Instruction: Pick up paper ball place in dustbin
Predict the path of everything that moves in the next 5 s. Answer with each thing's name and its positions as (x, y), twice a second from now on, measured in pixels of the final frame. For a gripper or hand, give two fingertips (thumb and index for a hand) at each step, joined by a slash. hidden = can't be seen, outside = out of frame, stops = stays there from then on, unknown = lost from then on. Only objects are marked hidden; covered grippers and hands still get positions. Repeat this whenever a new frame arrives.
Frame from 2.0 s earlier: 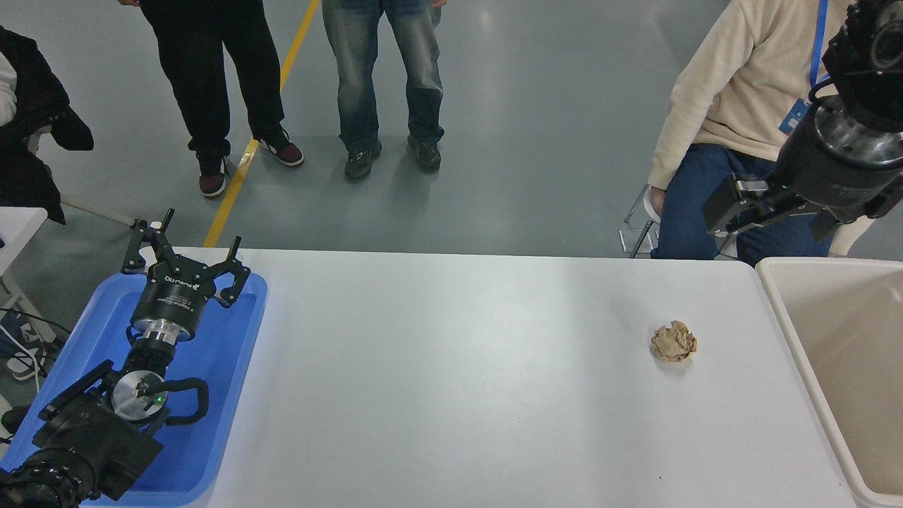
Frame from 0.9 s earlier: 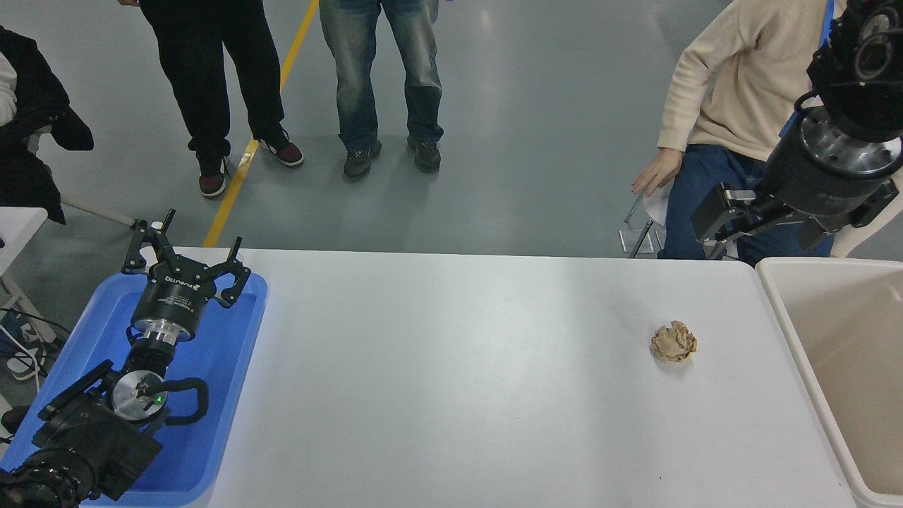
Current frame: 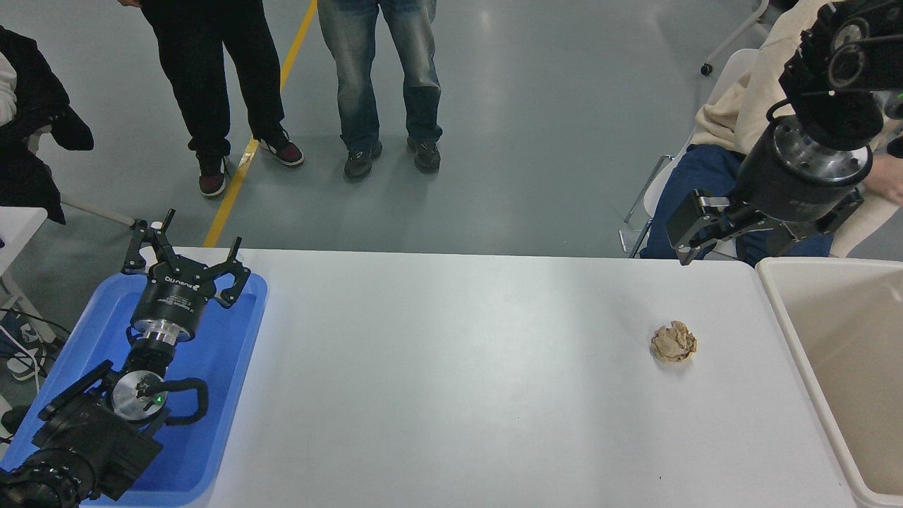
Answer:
robot's right gripper: (687, 261)/(770, 255) (683, 314)/(760, 313) (667, 327)/(733, 332) (649, 322)/(709, 327) (642, 322)/(698, 329) (648, 322)/(703, 332) (648, 331)/(702, 343) (653, 334)/(706, 346) (653, 335)/(704, 348) (667, 346)/(686, 351) (668, 356)/(668, 356)

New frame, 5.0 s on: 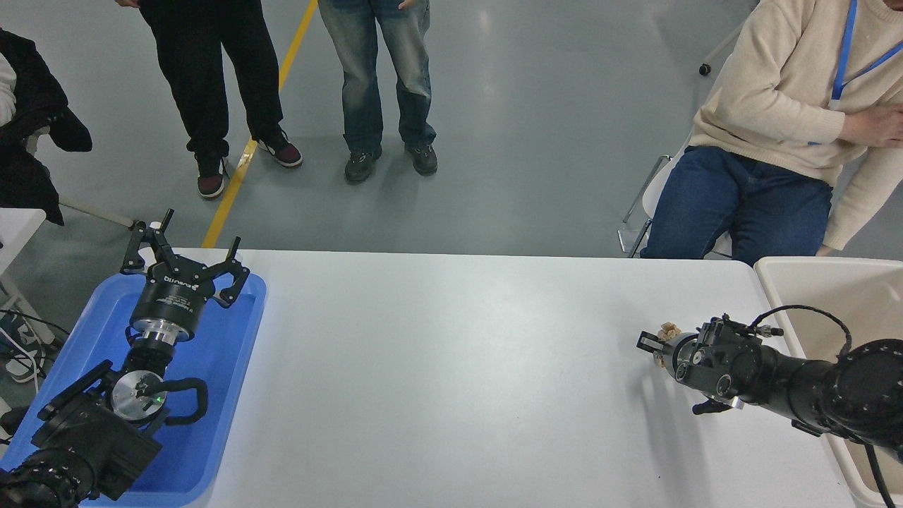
crumpled brown paper ball: (672, 344) (673, 337) (681, 351) (697, 360) (730, 326) (773, 270) (895, 290) hidden hidden hidden hidden
human hand on the left: outside (823, 100)/(815, 120) outside outside outside outside outside (773, 135)/(782, 152) (758, 202)/(757, 214) (762, 219)/(753, 234) (754, 219)/(744, 235)
human hand on the right: outside (842, 181)/(832, 203) outside outside outside outside outside (799, 110)/(773, 116) (773, 138)/(762, 148) (760, 208)/(746, 223) (740, 221)/(727, 241)
robot's right gripper: (667, 356)/(667, 356) (669, 346)/(669, 346) (680, 361)/(680, 361) (688, 380)/(688, 380) (730, 336)/(730, 336) (772, 285)/(772, 285) outside outside outside outside outside

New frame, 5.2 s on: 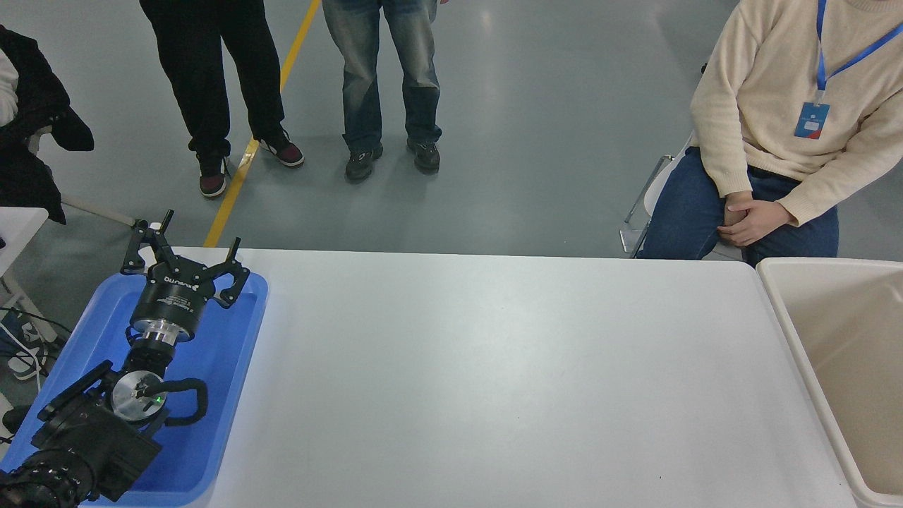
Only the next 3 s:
robot's right gripper: outside outside outside outside outside (873, 250)/(853, 305) (785, 200)/(742, 245)

